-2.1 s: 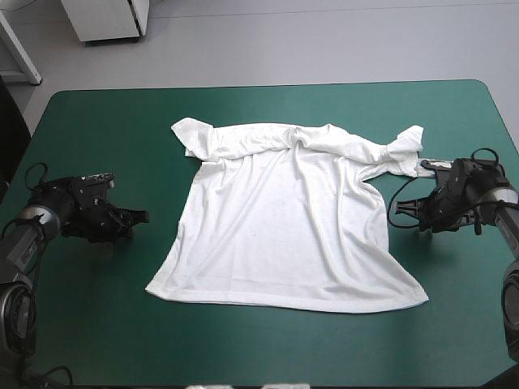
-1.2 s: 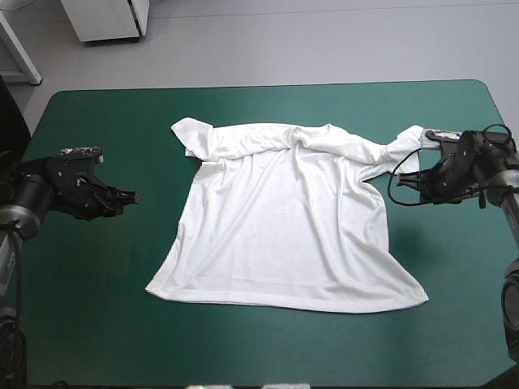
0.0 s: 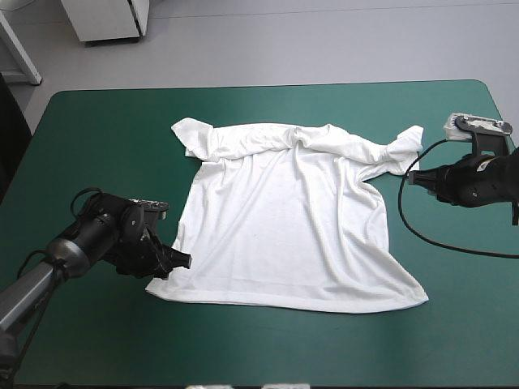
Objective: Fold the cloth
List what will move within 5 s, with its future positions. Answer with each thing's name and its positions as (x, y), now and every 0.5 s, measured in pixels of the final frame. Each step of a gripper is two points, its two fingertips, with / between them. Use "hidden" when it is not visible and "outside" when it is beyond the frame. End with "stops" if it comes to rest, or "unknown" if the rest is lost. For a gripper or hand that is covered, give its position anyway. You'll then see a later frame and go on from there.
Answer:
white T-shirt: (285, 219) (285, 219) (285, 219) (285, 219) (285, 219) (285, 219) (288, 199) (290, 154) (284, 150) (274, 161) (266, 123)
left gripper: (165, 279)/(136, 277) (167, 285)/(146, 284) (166, 286)/(162, 285) (166, 286)/(162, 285) (166, 286)/(162, 285) (166, 286)/(162, 285) (166, 244)/(162, 243) (134, 126)/(130, 124) (96, 34)/(92, 31) outside outside
right gripper: (439, 199)/(469, 204) (439, 199)/(469, 204) (429, 222)/(460, 226) (410, 265)/(442, 268) (406, 290)/(431, 293) (409, 294)/(420, 296) (415, 240)/(420, 242) (451, 111)/(456, 110) (489, 19)/(493, 16) outside outside

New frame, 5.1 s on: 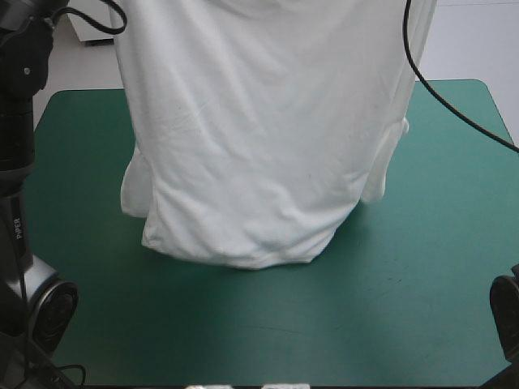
white T-shirt: (265, 118) (272, 123) (279, 128) (283, 147) (282, 182) (281, 224) (282, 235) stops
left gripper: outside outside (187, 141)/(182, 141) (180, 187)/(176, 187) (164, 260)/(160, 260) (144, 331)/(140, 331) (142, 347)/(137, 347) (162, 331)/(130, 335) (155, 240)/(123, 243) (169, 194)/(137, 196) (177, 196)/(156, 195)
right gripper: outside outside (379, 155)/(384, 155) (387, 202)/(391, 202) (401, 269)/(405, 269) (416, 329)/(420, 329) (418, 346)/(424, 346) (417, 309)/(451, 314) (424, 231)/(459, 236) (415, 207)/(446, 211) (413, 204)/(441, 207)

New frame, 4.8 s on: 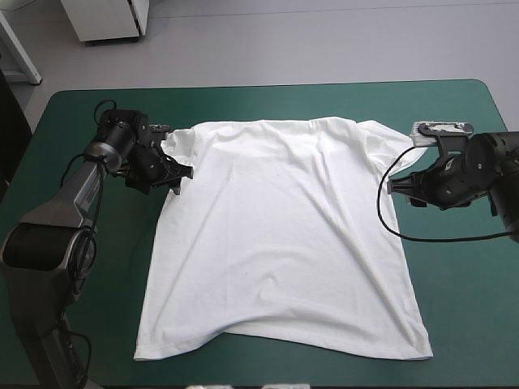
white T-shirt: (282, 237) (282, 237) (282, 237) (282, 237) (282, 237) (282, 231) (284, 205) (273, 142) (276, 128) (276, 97) (278, 133)
left gripper: (178, 194)/(147, 194) (176, 198)/(172, 197) (176, 198)/(173, 197) (176, 198)/(173, 197) (176, 197)/(173, 197) (176, 185)/(172, 184) (156, 145)/(152, 146) (121, 85)/(118, 86) (127, 59)/(123, 61) (144, 59)/(141, 61) (167, 118)/(163, 119)
right gripper: (414, 205)/(443, 209) (412, 201)/(438, 204) (387, 187)/(413, 188) (374, 196)/(395, 199) (386, 196)/(389, 196) (388, 180)/(391, 180) (407, 125)/(411, 126) (428, 84)/(432, 85) (428, 60)/(432, 61) (410, 64)/(414, 64) (389, 127)/(393, 127)

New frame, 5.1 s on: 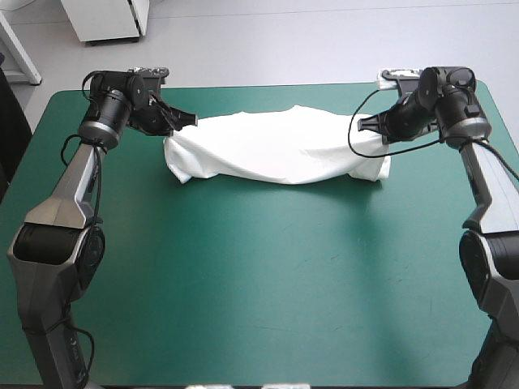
white T-shirt: (278, 146) (278, 167) (275, 193) (273, 220) (272, 232) stops
left gripper: (172, 135)/(168, 135) (162, 208)/(158, 208) (158, 235)/(145, 236) (154, 260)/(131, 263) (139, 237)/(117, 243) (132, 218)/(110, 224) (147, 277)/(119, 282) (156, 311)/(126, 316) (157, 311)/(136, 315) (158, 312)/(145, 313) (159, 312)/(155, 312)
right gripper: (384, 143)/(388, 143) (389, 225)/(393, 225) (397, 241)/(411, 242) (404, 255)/(430, 258) (418, 226)/(451, 230) (424, 210)/(459, 215) (423, 229)/(456, 234) (423, 233)/(454, 237) (411, 246)/(442, 250) (400, 260)/(430, 263) (389, 274)/(418, 276)

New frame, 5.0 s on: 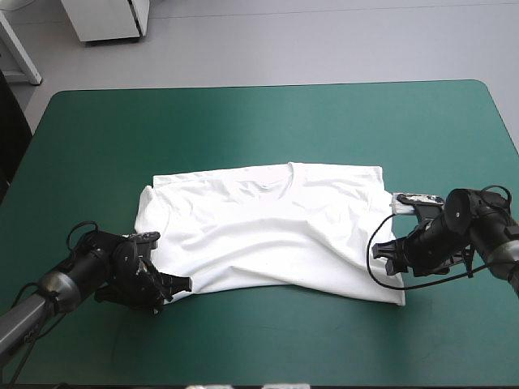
white T-shirt: (272, 232) (270, 231) (269, 230) (266, 200) (268, 189) (267, 188) stops
left gripper: (159, 312)/(155, 312) (158, 311)/(154, 311) (157, 308)/(153, 308) (149, 224)/(145, 224) (158, 177)/(154, 177) (165, 167)/(161, 167) (172, 164)/(168, 164) (184, 155)/(167, 154) (201, 153)/(176, 150) (229, 171)/(213, 169) (258, 189)/(250, 188)
right gripper: (389, 274)/(418, 276) (384, 290)/(401, 291) (380, 302)/(385, 303) (387, 225)/(391, 225) (378, 176)/(382, 176) (368, 169)/(373, 169) (359, 169)/(364, 169) (362, 157)/(376, 157) (368, 148)/(390, 150) (379, 155)/(402, 159) (390, 161)/(414, 168)

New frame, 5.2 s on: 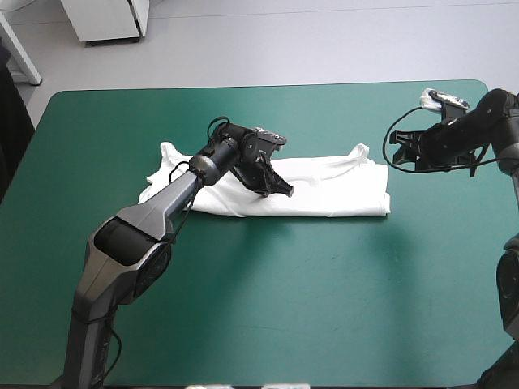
white T-shirt: (264, 186) (263, 186) (262, 186) (257, 184) (247, 181) (235, 175) (224, 170) (216, 173) (209, 179) (205, 183) (204, 183)
left gripper: (268, 195)/(264, 194) (268, 195)/(264, 194) (268, 195)/(264, 194) (268, 195)/(264, 194) (236, 210)/(232, 210) (186, 232)/(181, 233) (136, 255)/(131, 256) (118, 267)/(113, 269) (117, 274)/(112, 276) (118, 279)/(113, 281) (120, 280)/(115, 282)
right gripper: (394, 164)/(418, 171) (376, 180)/(399, 181) (357, 196)/(380, 191) (348, 190)/(360, 187) (327, 178)/(335, 177) (299, 165)/(306, 165) (271, 152)/(277, 152) (238, 159)/(244, 160) (202, 177)/(208, 177) (181, 184)/(192, 184) (183, 177)/(203, 177)

